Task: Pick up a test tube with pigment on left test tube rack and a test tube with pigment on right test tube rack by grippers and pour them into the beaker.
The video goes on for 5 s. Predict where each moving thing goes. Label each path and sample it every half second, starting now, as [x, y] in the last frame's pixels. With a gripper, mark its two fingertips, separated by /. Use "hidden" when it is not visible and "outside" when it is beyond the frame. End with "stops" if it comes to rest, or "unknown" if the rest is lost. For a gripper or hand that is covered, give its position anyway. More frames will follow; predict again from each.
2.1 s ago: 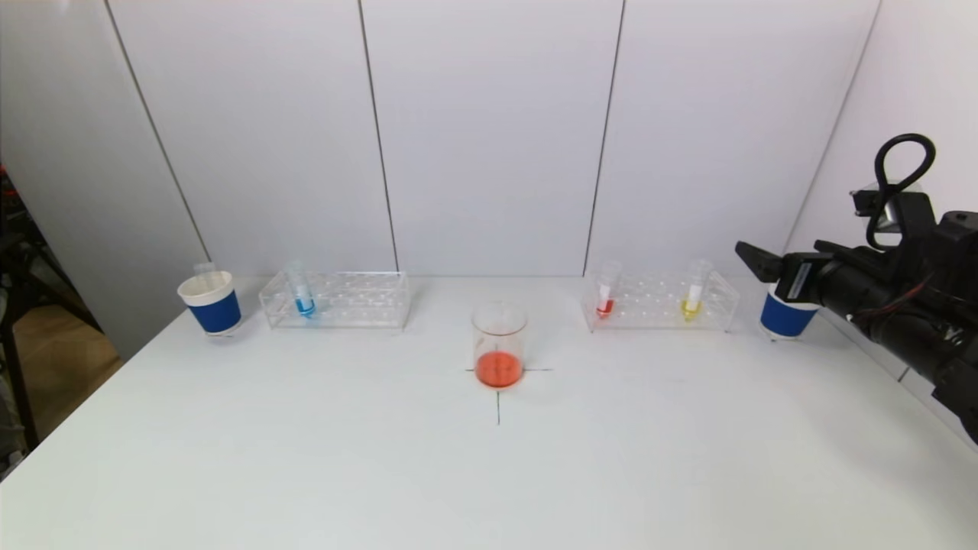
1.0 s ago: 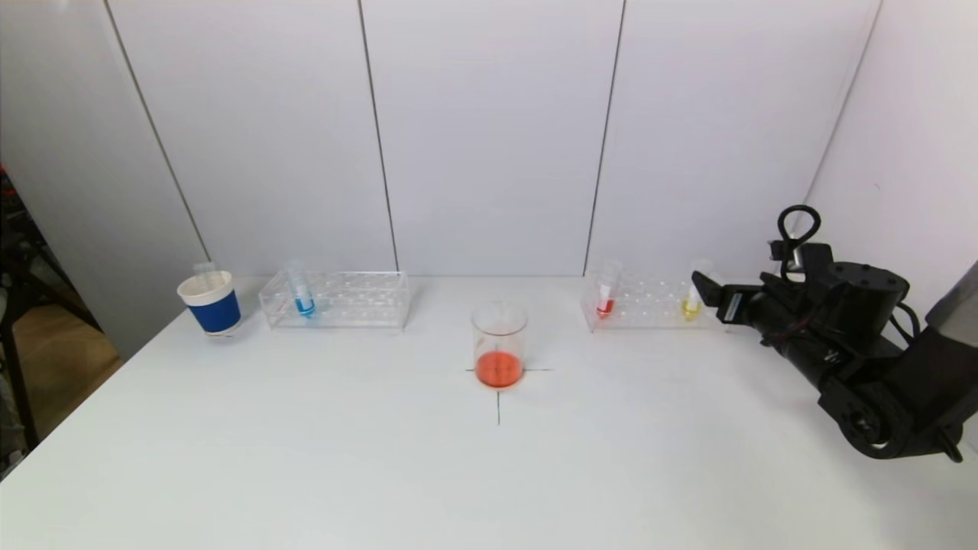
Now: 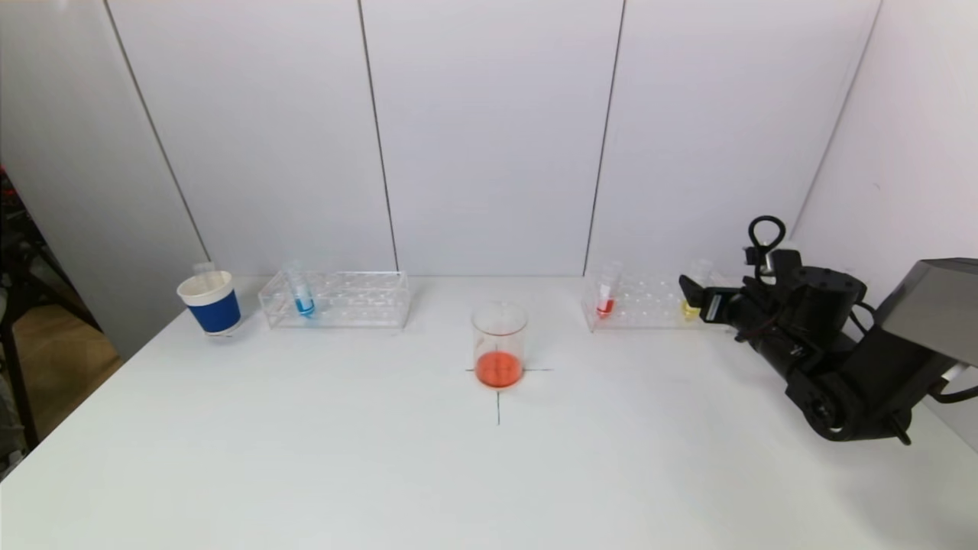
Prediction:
test tube with yellow pigment: [695, 292] [695, 292] [695, 292] [695, 292] [695, 292] [695, 292] [695, 292] [696, 292] [696, 292] [699, 287] [707, 274]
robot's right gripper: [691, 273]/[751, 278] [687, 273]/[746, 278] [682, 269]/[741, 273] [678, 265]/[735, 269] [674, 264]/[730, 268] [672, 267]/[728, 271] [671, 268]/[727, 271] [669, 269]/[725, 271] [676, 270]/[718, 271] [689, 270]/[705, 270] [690, 268]/[706, 269]

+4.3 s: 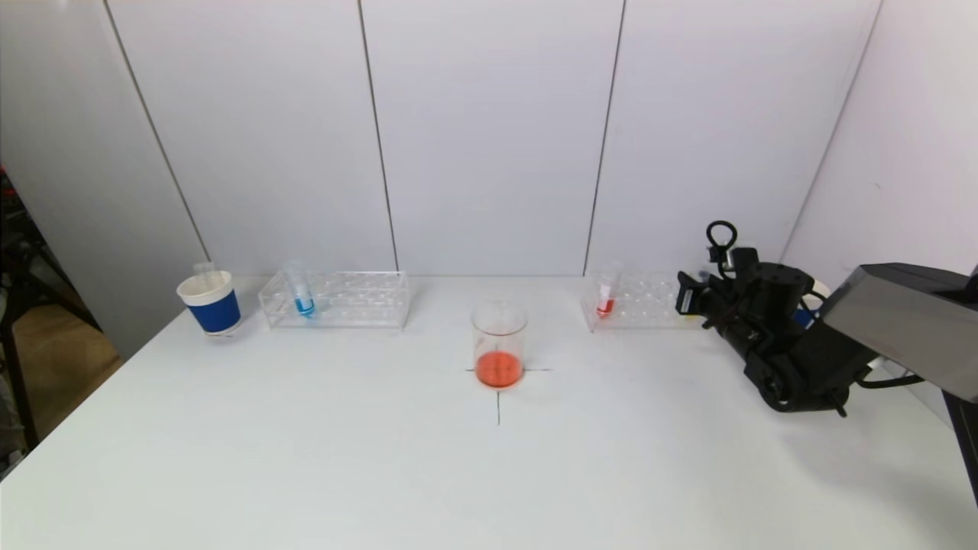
test tube with yellow pigment: [697, 292] [704, 278] [712, 265] [723, 241] [746, 180] [738, 141] [704, 122] [649, 133] [595, 175] [554, 202] [522, 229]
robot's right gripper: [689, 270]/[705, 271] [689, 270]/[705, 270] [697, 259]/[714, 260] [711, 223]/[729, 223] [735, 155]/[754, 155] [738, 109]/[758, 108] [693, 91]/[709, 89] [620, 116]/[633, 106] [574, 168]/[582, 152] [534, 210]/[538, 191] [502, 229]/[505, 209]

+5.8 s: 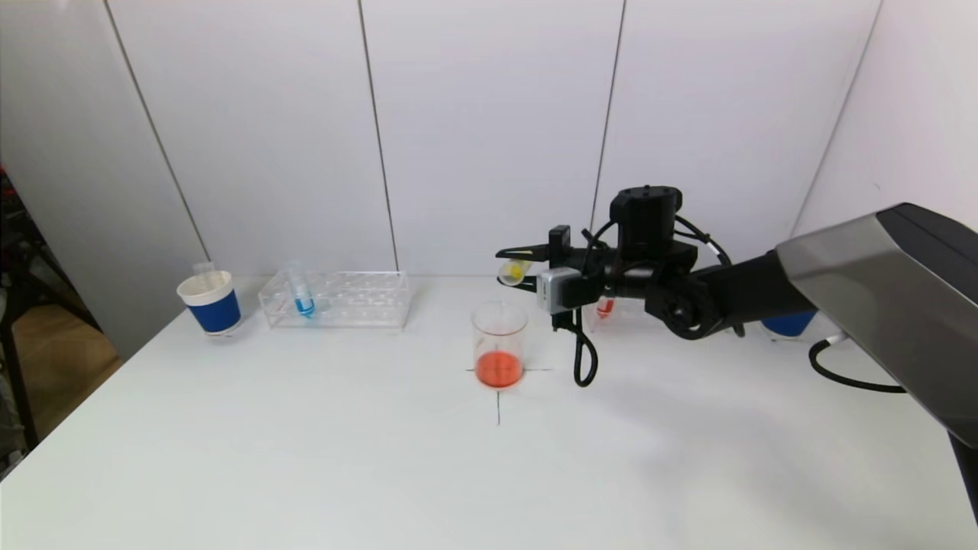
test tube with yellow pigment: [515, 267] [516, 267] [516, 266] [519, 257] [518, 249] [519, 244] [521, 239] [534, 218] [585, 165] [662, 119] [752, 111]
robot's right gripper: [499, 267]/[499, 249] [501, 268]/[501, 250] [500, 269]/[500, 251] [502, 260]/[501, 244] [504, 250]/[502, 235] [505, 243]/[502, 229] [507, 235]/[504, 223] [518, 221]/[517, 206] [564, 161]/[573, 144] [641, 103]/[657, 92] [722, 87]/[740, 85]

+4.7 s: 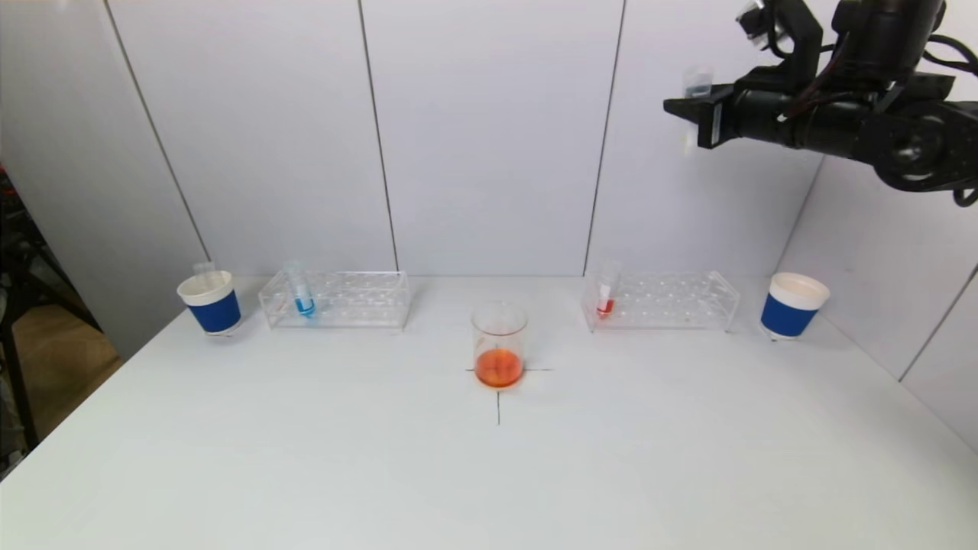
test tube with yellow pigment: [695, 112] [801, 110] [864, 151] [851, 201] [828, 240] [814, 258] [805, 272] [799, 283] [798, 287] [793, 295] [792, 296]
robot's right gripper: [673, 93]/[689, 86] [779, 82]/[799, 81] [851, 125]/[873, 125] [836, 174]/[856, 175] [815, 217]/[833, 219] [803, 237]/[820, 238] [792, 250]/[809, 252] [788, 262]/[804, 264] [790, 263]/[806, 265] [784, 262]/[813, 266] [771, 260]/[831, 266]

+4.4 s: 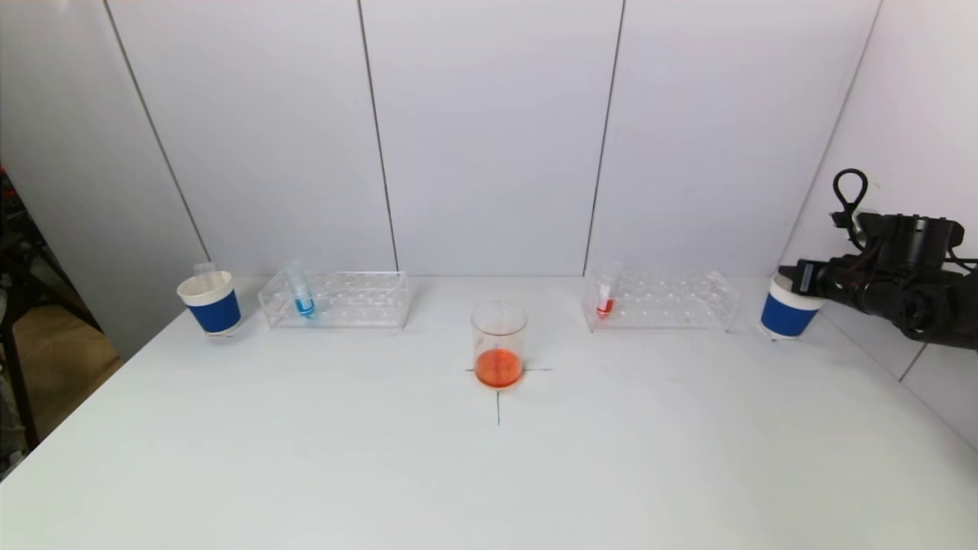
robot's right gripper: [787, 263]/[810, 266] [771, 261]/[828, 268] [772, 240]/[839, 245] [789, 243]/[874, 247] [888, 286]/outside outside outside outside stops

